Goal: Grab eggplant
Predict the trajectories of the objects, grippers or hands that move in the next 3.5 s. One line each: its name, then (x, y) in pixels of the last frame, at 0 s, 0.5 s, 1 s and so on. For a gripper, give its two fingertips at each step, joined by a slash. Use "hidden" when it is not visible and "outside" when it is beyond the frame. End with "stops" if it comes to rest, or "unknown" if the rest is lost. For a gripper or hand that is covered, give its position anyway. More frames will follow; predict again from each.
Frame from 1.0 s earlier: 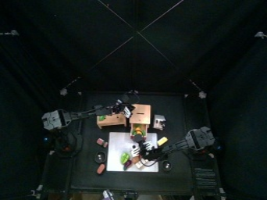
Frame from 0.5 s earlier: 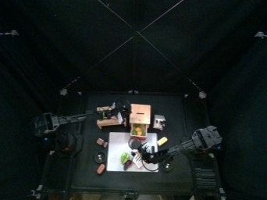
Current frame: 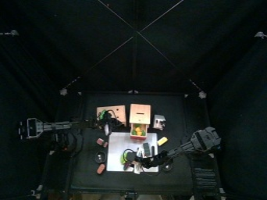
robot's left gripper: (124, 120)/(125, 125) (115, 128)/(115, 134) (113, 134)/(112, 140) stops
robot's right gripper: (127, 165)/(130, 155) (128, 169)/(129, 159) (127, 171)/(128, 160) (126, 171)/(127, 160) (125, 170)/(127, 160) stops

